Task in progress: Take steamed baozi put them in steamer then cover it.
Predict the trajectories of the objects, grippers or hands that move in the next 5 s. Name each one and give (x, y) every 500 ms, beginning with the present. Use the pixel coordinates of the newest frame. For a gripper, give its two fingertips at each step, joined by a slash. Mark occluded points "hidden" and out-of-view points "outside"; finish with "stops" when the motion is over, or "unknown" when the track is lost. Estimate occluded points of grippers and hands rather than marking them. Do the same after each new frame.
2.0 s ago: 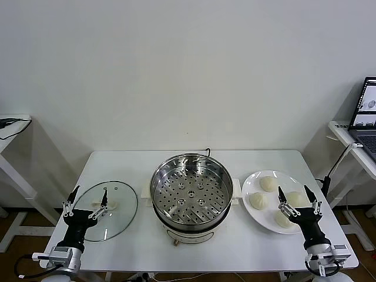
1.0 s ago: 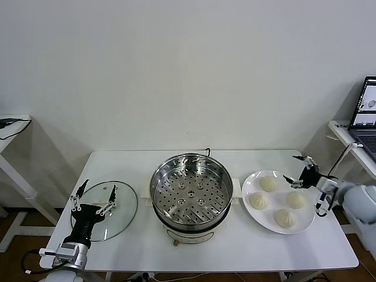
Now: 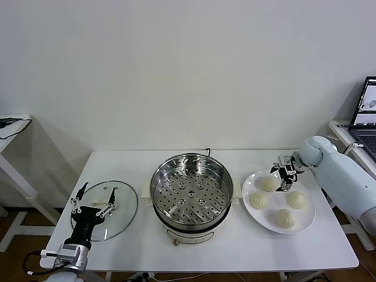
white baozi: (269, 183) (268, 183) (269, 180) (270, 175) (269, 164) (229, 147) (200, 160) (192, 172) (191, 177) stops
robot's left gripper: (86, 184)/(114, 189) (84, 185)/(112, 190) (83, 184)/(112, 189) (84, 183)/(113, 188) (83, 181)/(112, 186) (80, 182)/(109, 187) (79, 185)/(108, 190) (77, 185)/(106, 190) (80, 187)/(108, 192) (81, 186)/(110, 191) (83, 184)/(112, 190)
robot's right gripper: (273, 174)/(278, 192) (270, 175)/(275, 193) (270, 177)/(275, 192) (271, 175)/(276, 190) (260, 149)/(270, 165) (214, 143)/(233, 151) (190, 163)/(211, 164) (187, 174)/(206, 173) (185, 175)/(207, 176) (208, 153)/(230, 163) (256, 164)/(269, 184)

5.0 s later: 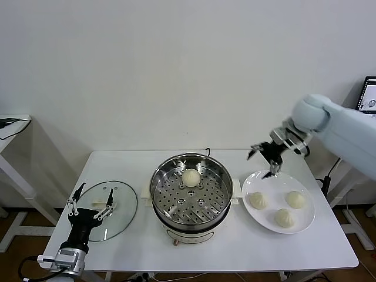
white baozi: (258, 200) (258, 200) (258, 200) (258, 200) (258, 200) (260, 199) (260, 175) (227, 166) (199, 179) (177, 187) (169, 191)
robot's right gripper: (256, 164)/(269, 184) (269, 186)/(278, 206) (267, 190)/(274, 210) (261, 191)/(267, 210) (258, 193)/(264, 209) (262, 191)/(267, 207) (257, 164)/(264, 181) (224, 157)/(232, 176) (198, 173)/(205, 192) (176, 178)/(182, 196) (170, 181)/(175, 200)

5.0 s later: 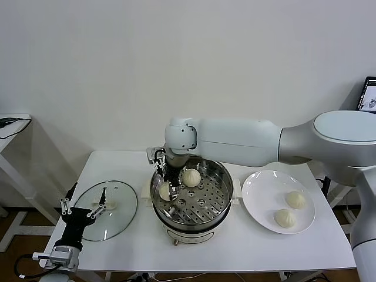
white baozi: (285, 218) (285, 218) (285, 218) (285, 218) (285, 218) (285, 218) (285, 218) (286, 217) (282, 194) (257, 168) (221, 166)
robot's left gripper: (75, 184)/(104, 189) (77, 184)/(106, 190) (81, 184)/(110, 190) stops
robot's right gripper: (170, 181)/(175, 200) (183, 172)/(190, 193) (242, 169)/(252, 191) (282, 193)/(292, 215) (292, 201)/(301, 223) (285, 206)/(294, 227) (285, 211)/(292, 229) (285, 211)/(292, 228) (283, 190)/(291, 207) (252, 155)/(265, 170) (211, 162)/(228, 170)

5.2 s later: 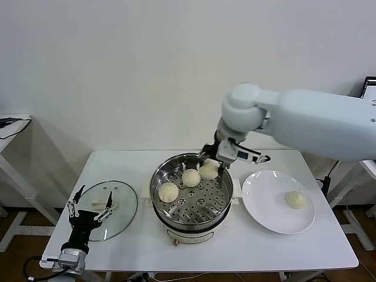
white baozi: (209, 170) (198, 188) (188, 204) (187, 211) stops
robot's left gripper: (83, 186)/(111, 193) (80, 187)/(108, 193) (80, 189)/(108, 195) (80, 190)/(108, 196) (81, 190)/(108, 196) (84, 190)/(111, 196) (87, 190)/(114, 196) (89, 190)/(115, 197) stops
robot's right gripper: (202, 168)/(220, 174) (187, 193)/(205, 195) (183, 203)/(201, 204) (181, 210)/(200, 210) (182, 198)/(207, 201) (227, 167)/(249, 181) (269, 175)/(282, 195) (293, 184)/(301, 204) (301, 189)/(307, 209) (300, 190)/(305, 210) (297, 192)/(303, 211)

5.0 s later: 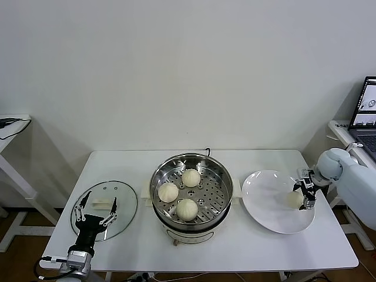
white baozi: (295, 200) (295, 199) (297, 196) (282, 181) (252, 171) (223, 175) (212, 183) (210, 189) (208, 192) stops
robot's left gripper: (89, 192)/(116, 199) (90, 193)/(116, 199) (91, 192)/(117, 199) (91, 190)/(118, 197) (88, 186)/(115, 193) (85, 187)/(113, 193) (82, 188)/(110, 194) (81, 188)/(109, 195) (81, 188)/(108, 195) (82, 189)/(109, 195) (77, 185)/(106, 190)
robot's right gripper: (297, 192)/(303, 211) (299, 194)/(303, 209) (300, 190)/(304, 205) (290, 174)/(294, 190) (253, 162)/(260, 179) (223, 167)/(230, 185) (215, 176)/(223, 192) (212, 181)/(220, 197) (210, 180)/(219, 199) (218, 163)/(227, 184) (229, 140)/(230, 163)

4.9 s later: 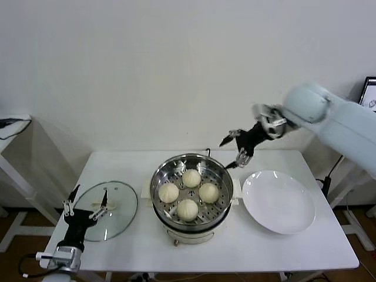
glass lid with white handle: (105, 211) (105, 211) (105, 211) (105, 211) (105, 211) (105, 211) (105, 211) (105, 211) (106, 208) (96, 201) (90, 197)
robot's left gripper: (78, 186)/(106, 191) (76, 180)/(105, 185) (76, 179)/(105, 183) (75, 185)/(104, 191) (86, 197)/(102, 209) (97, 203)/(104, 216) (99, 195)/(105, 207) (100, 186)/(106, 198) (106, 189)/(108, 195) (105, 193)/(106, 194) (80, 174)/(81, 176)
robot's right gripper: (225, 145)/(228, 169) (255, 113)/(240, 133) (288, 139)/(263, 146) (302, 179)/(276, 177) (299, 189)/(274, 187) (298, 193)/(273, 190) (297, 196)/(271, 193) (296, 198)/(270, 195) (295, 200)/(270, 197) (293, 200)/(268, 197) (292, 197)/(266, 195)

